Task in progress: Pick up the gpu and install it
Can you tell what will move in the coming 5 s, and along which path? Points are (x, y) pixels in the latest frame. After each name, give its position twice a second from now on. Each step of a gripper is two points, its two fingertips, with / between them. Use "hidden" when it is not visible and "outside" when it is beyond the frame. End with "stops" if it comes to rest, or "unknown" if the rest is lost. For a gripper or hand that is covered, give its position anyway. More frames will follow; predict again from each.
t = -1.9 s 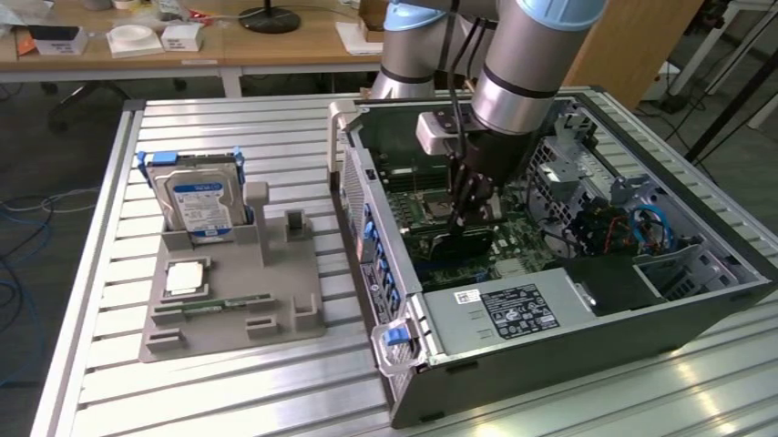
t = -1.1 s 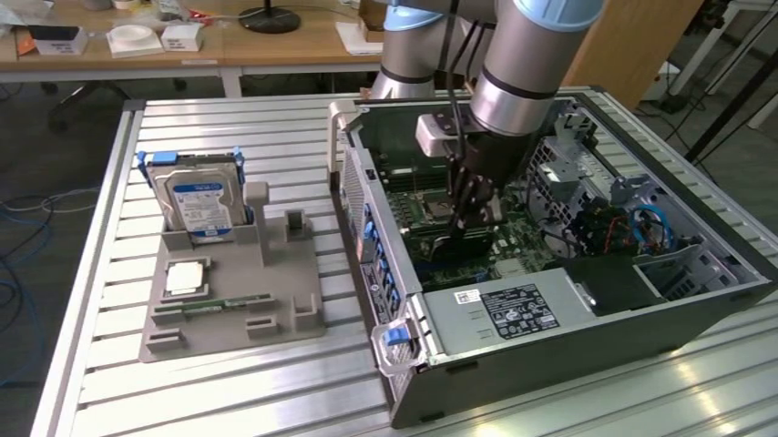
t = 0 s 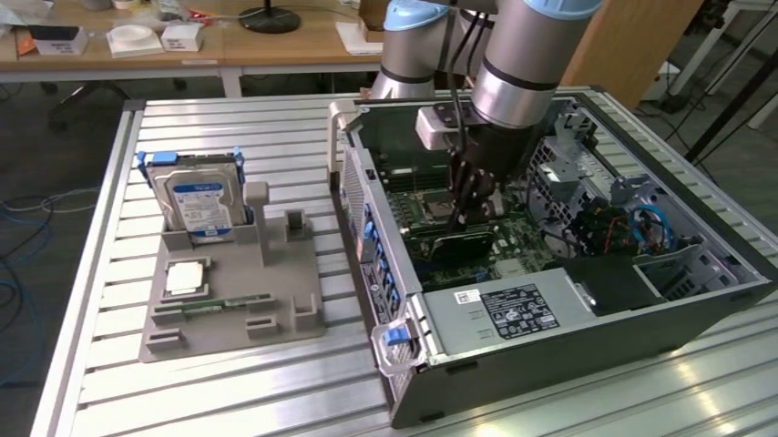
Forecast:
gripper: (453, 226)/(453, 227) (450, 226)/(450, 227) (441, 230)/(441, 230) (436, 231)/(436, 231) (435, 228)/(435, 229) (431, 226)/(431, 227) (415, 229)/(415, 229) (405, 231)/(405, 231) (400, 231)/(400, 231) stops

